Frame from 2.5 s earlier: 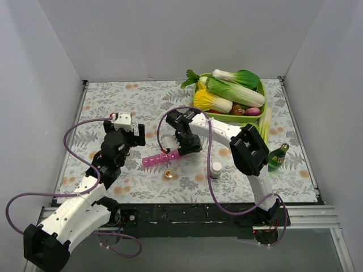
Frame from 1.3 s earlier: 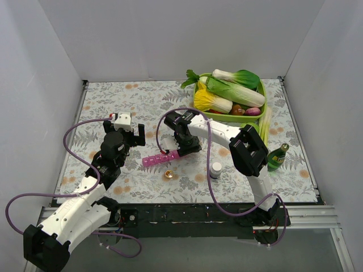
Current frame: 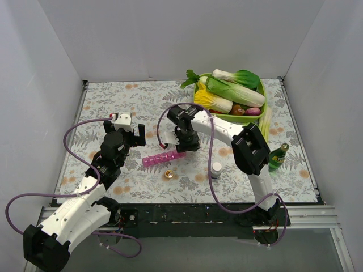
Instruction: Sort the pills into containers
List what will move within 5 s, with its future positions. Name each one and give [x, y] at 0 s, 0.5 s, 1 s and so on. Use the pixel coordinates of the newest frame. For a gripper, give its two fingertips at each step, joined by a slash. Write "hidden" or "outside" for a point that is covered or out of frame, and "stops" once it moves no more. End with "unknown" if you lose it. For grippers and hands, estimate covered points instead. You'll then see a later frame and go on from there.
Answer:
clear bottle of yellow pills: hidden hidden [189, 138] [201, 137] [203, 138] [203, 138] [204, 140] [210, 144] [208, 149] [205, 151] [205, 151]
robot's left gripper: [120, 125]/[143, 128] [131, 129]/[151, 132] [154, 153]/[168, 151] [162, 175]/[176, 172] [161, 176]/[173, 174] [165, 173]/[172, 173] [176, 163]/[183, 162] [186, 149]/[190, 149] [193, 148]/[196, 147] stops
robot's right gripper: [195, 151]/[192, 141] [191, 137]/[189, 126] [189, 148]/[186, 137] [200, 147]/[197, 135] [201, 148]/[199, 136] [201, 148]/[199, 135] [202, 150]/[201, 137] [206, 153]/[205, 141] [206, 159]/[205, 147] [204, 160]/[202, 147] [203, 160]/[202, 148]

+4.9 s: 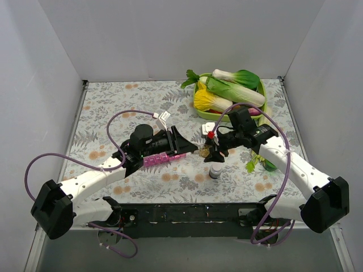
clear bottle of yellow pills: [205, 151] [205, 152] [205, 153] [205, 154] [204, 158] [203, 161] [200, 158] [199, 155] [201, 147] stops
gold bottle cap: hidden hidden hidden hidden hidden hidden hidden [192, 151] [194, 144] stops
robot's left gripper: [194, 149]/[198, 147] [196, 149]/[200, 147] [196, 151]/[201, 149] [195, 151]/[200, 150] [196, 152]/[200, 152] [194, 155]/[198, 158] [192, 151]/[199, 156] [183, 147]/[193, 152] [178, 147]/[188, 139] [187, 146]/[195, 136] [193, 145]/[199, 139]
robot's right gripper: [203, 160]/[202, 148] [204, 159]/[204, 147] [205, 162]/[204, 150] [204, 163]/[203, 151] [203, 165]/[202, 153] [201, 170]/[199, 161] [197, 167]/[194, 157] [197, 166]/[195, 156] [201, 157]/[201, 145] stops

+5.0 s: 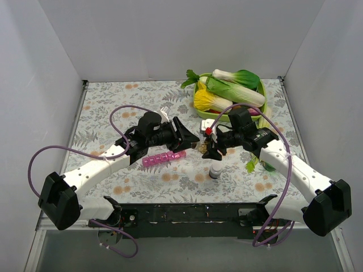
clear bottle of yellow pills: [202, 147] [204, 152] [202, 158] [200, 156] [201, 148] [201, 144] [201, 144] [203, 150] [202, 159] [200, 150] [200, 144]
robot's left gripper: [193, 145]/[199, 139] [195, 148]/[200, 145] [196, 150]/[200, 153] [191, 137]/[198, 142] [177, 140]/[187, 137] [187, 144]/[194, 133] [193, 144]/[199, 136] [196, 146]/[200, 143] [197, 151]/[200, 155] [182, 130]/[190, 136] [180, 147]/[187, 137]
robot's right gripper: [202, 156]/[202, 144] [202, 160]/[202, 149] [199, 168]/[198, 160] [199, 166]/[196, 158] [200, 155]/[201, 144] [203, 152]/[204, 139] [202, 153]/[204, 141] [202, 157]/[203, 145] [199, 169]/[197, 161] [199, 164]/[197, 154] [200, 152]/[201, 140]

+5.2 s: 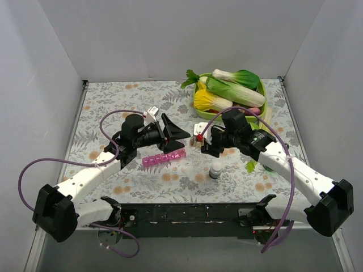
clear bottle of yellow pills: [200, 142] [200, 144] [200, 145] [201, 147] [202, 152] [199, 155] [197, 154] [196, 147] [197, 147] [198, 150] [196, 156]
gold bottle cap: [192, 141] hidden hidden hidden [195, 150] [192, 152] [190, 151] [188, 146] [188, 146] hidden hidden
robot's left gripper: [184, 145]/[190, 135] [192, 148]/[197, 142] [192, 149]/[198, 143] [192, 147]/[197, 142] [193, 148]/[197, 147] [187, 146]/[194, 158] [177, 140]/[187, 141] [181, 147]/[189, 136] [187, 148]/[192, 141] [189, 150]/[193, 148] [186, 148]/[191, 162]
robot's right gripper: [201, 151]/[202, 139] [201, 152]/[202, 139] [201, 154]/[202, 142] [200, 155]/[201, 143] [200, 159]/[200, 148] [196, 169]/[194, 159] [198, 163]/[196, 152] [198, 154]/[198, 142] [198, 155]/[198, 142] [198, 159]/[198, 147] [195, 171]/[193, 161]

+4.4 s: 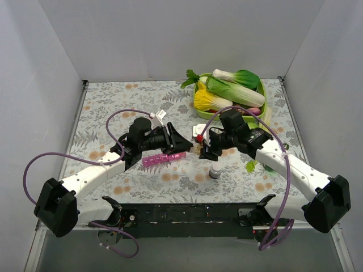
clear bottle of yellow pills: [198, 149] [196, 155] [195, 160] [195, 160] [196, 160] [196, 161] [194, 160] [165, 146] [115, 128] [104, 123] [104, 122]
gold bottle cap: hidden hidden [188, 156] [188, 156] hidden hidden hidden hidden hidden hidden [102, 116]
robot's left gripper: [189, 148]/[193, 145] [188, 153]/[191, 163] [182, 144]/[191, 149] [189, 152]/[198, 152] [188, 156]/[196, 156] [190, 156]/[196, 156] [187, 155]/[193, 155] [156, 142]/[163, 141] [106, 126]/[113, 122] [97, 121]/[104, 117] [94, 116]/[107, 108]
robot's right gripper: [198, 157]/[198, 145] [195, 171]/[193, 161] [195, 170]/[193, 159] [195, 170]/[193, 159] [195, 169]/[194, 159] [195, 169]/[194, 158] [196, 171]/[194, 154] [207, 155]/[209, 137] [212, 153]/[215, 135] stops

